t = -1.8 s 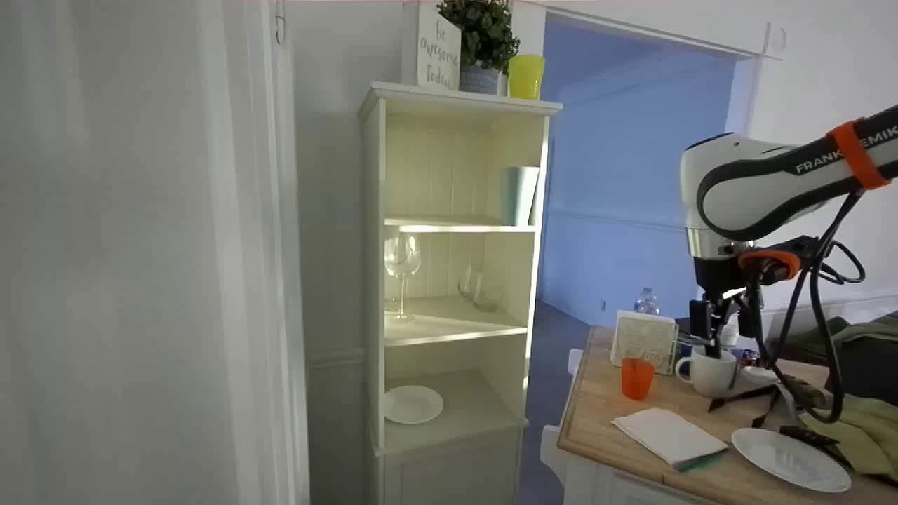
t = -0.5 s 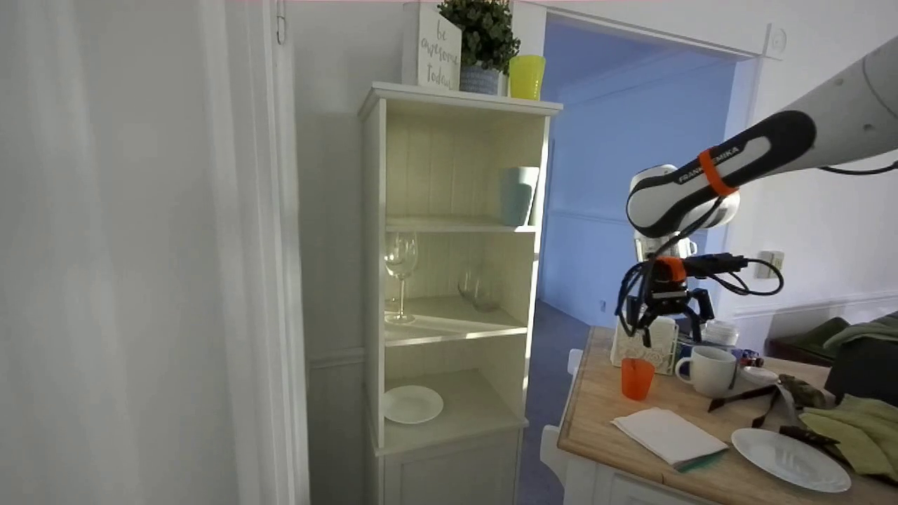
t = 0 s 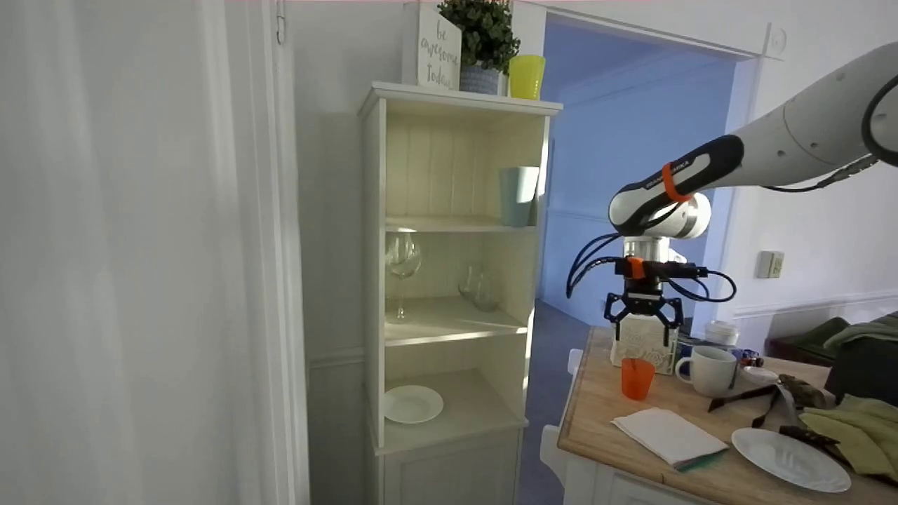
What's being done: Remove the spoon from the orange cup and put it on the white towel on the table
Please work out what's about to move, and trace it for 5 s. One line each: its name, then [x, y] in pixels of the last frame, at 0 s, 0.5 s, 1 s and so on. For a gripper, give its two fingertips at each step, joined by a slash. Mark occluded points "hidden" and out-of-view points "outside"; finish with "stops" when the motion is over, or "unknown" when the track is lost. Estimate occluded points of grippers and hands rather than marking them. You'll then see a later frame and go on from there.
gripper: [665, 345]/[621, 341] [655, 344]/[614, 336] [654, 348]/[613, 339] [650, 358]/[611, 346] [652, 361]/[614, 349] [649, 369]/[612, 357] [642, 373]/[612, 363] [633, 371]/[619, 366] [633, 368]/[623, 364] [633, 368]/[627, 366] [634, 363]/[630, 362]

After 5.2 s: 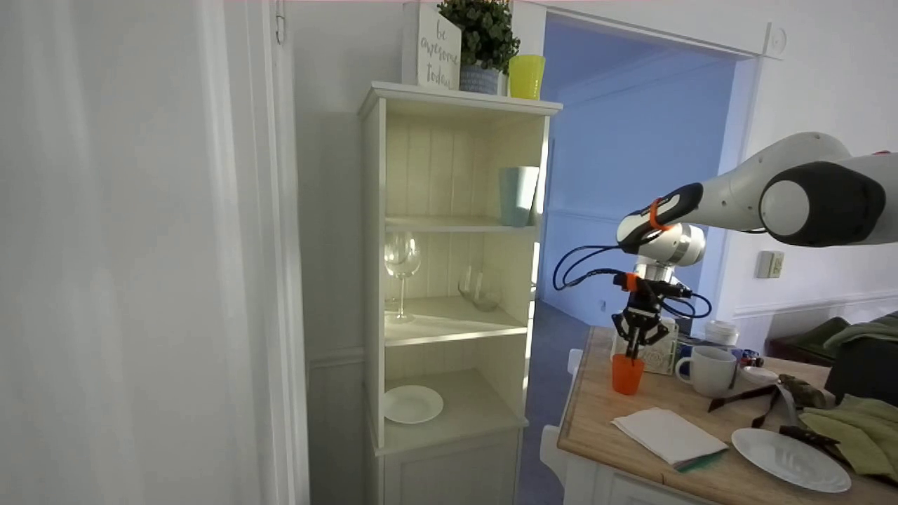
metal spoon: [631, 366] [634, 357] [636, 346] [643, 337] [653, 344] [651, 366] [650, 384] [654, 386] [658, 390] [663, 402] [662, 415]
gripper: [635, 360]/[631, 358] [637, 352]/[633, 351] [636, 339]/[632, 338] [641, 328]/[637, 327] [655, 338]/[651, 338] [651, 366]/[647, 365] [645, 381]/[641, 380] [646, 381]/[642, 379] [650, 387]/[646, 385] [655, 402]/[651, 401] [652, 415]/[649, 413]

